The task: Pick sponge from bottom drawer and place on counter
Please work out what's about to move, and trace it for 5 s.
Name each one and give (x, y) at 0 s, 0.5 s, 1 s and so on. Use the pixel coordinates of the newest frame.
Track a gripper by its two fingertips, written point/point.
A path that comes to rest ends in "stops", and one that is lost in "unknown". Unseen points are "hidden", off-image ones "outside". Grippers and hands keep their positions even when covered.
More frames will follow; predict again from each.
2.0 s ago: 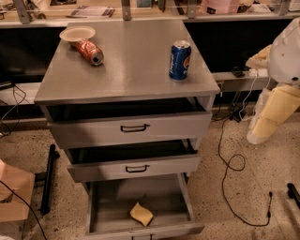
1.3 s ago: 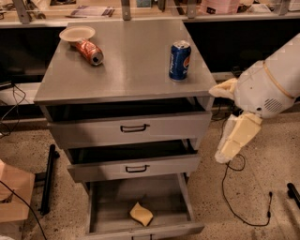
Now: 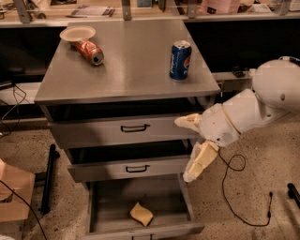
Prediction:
robot gripper with cream fingers: (175, 122)/(187, 180) (155, 141)/(168, 194) (143, 157)/(157, 205) (140, 168)/(153, 212) (141, 174)/(152, 217) (145, 184)/(151, 226) (147, 194)/(149, 236) (151, 195)/(146, 230) (152, 195)/(145, 228) (151, 195)/(143, 226) (148, 194)/(138, 225)

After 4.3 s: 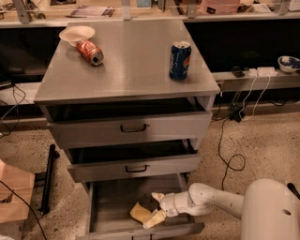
yellow sponge: (142, 214) (142, 214) (142, 214) (142, 214) (142, 214) (142, 214) (142, 214) (142, 214) (140, 211) (141, 204) (147, 195)
robot gripper with cream fingers: (152, 195)/(145, 227) (149, 194)/(139, 225) (146, 194)/(134, 224) (146, 194)/(132, 223) (147, 193)/(131, 222) (146, 193)/(130, 220) (142, 195)/(130, 215) (137, 200)/(130, 214) (134, 199)/(128, 210) (133, 192)/(128, 202) (138, 182)/(135, 192)

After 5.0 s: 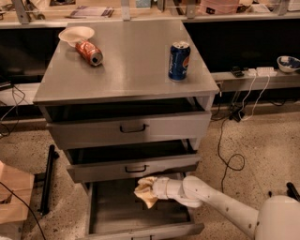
yellow sponge: (147, 195) (150, 192) (156, 185) (164, 176) (169, 152) (168, 124) (164, 120) (145, 96) (129, 82) (128, 73) (126, 65)
robot gripper with cream fingers: (138, 182)/(135, 192) (139, 182)/(139, 195) (143, 177)/(147, 193) (148, 171)/(155, 188) (151, 148)/(159, 167) (148, 118)/(155, 139) (143, 114)/(151, 135) (123, 92)/(133, 111) (106, 79)/(118, 97) (106, 69)/(118, 88) (105, 59)/(117, 79)

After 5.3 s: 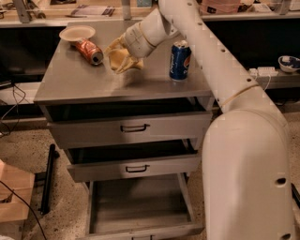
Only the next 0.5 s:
yellow sponge: (125, 60) (127, 69)
robot gripper with cream fingers: (105, 53)/(117, 73) (101, 38)/(129, 84)

